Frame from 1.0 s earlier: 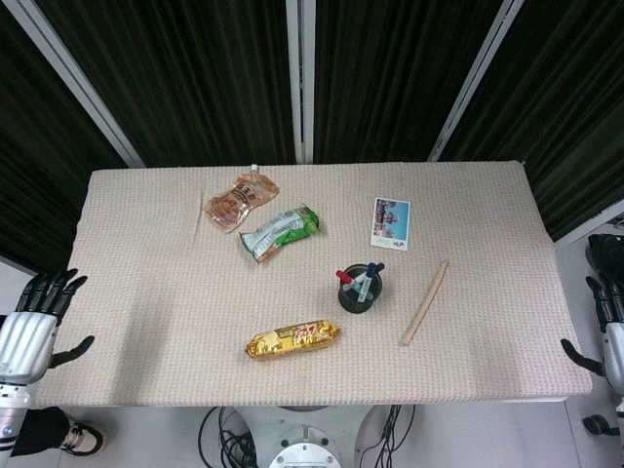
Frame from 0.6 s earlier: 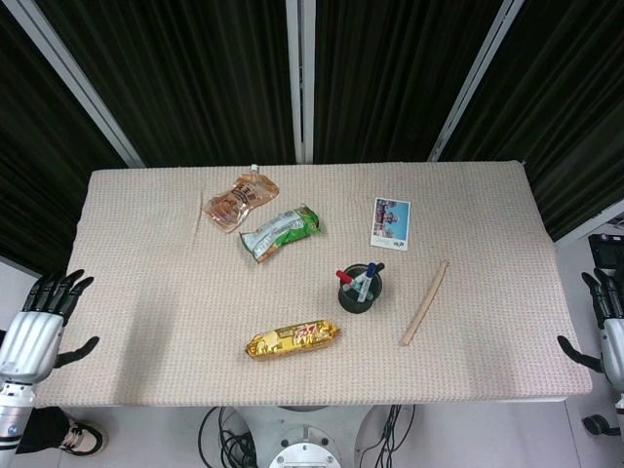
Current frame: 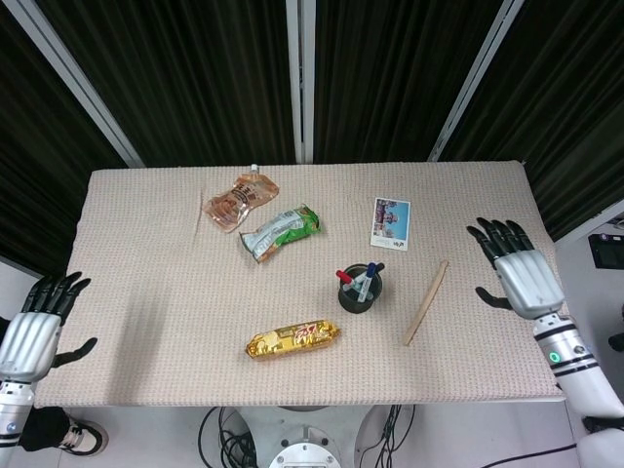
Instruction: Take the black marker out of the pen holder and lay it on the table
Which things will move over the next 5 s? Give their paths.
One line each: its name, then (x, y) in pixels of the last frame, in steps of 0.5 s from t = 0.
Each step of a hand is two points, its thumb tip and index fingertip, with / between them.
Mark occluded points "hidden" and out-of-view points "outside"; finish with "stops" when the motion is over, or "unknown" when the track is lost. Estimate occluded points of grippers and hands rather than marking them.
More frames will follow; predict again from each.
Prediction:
black-capped marker: (364, 277) (364, 277) (364, 277) (364, 277) (364, 277) (366, 275) (397, 256) (425, 245) (418, 262) (393, 290) (387, 293)
right robot hand: (477, 289)/(468, 228) (410, 282)/(396, 233) (389, 280)/(376, 249) (383, 275)/(374, 256) (380, 273)/(375, 261) (382, 271)/(379, 262) (416, 255)/(412, 247) (444, 247)/(440, 239) (431, 262)/(427, 255) (421, 301)/(402, 251) (517, 313)/(525, 250)

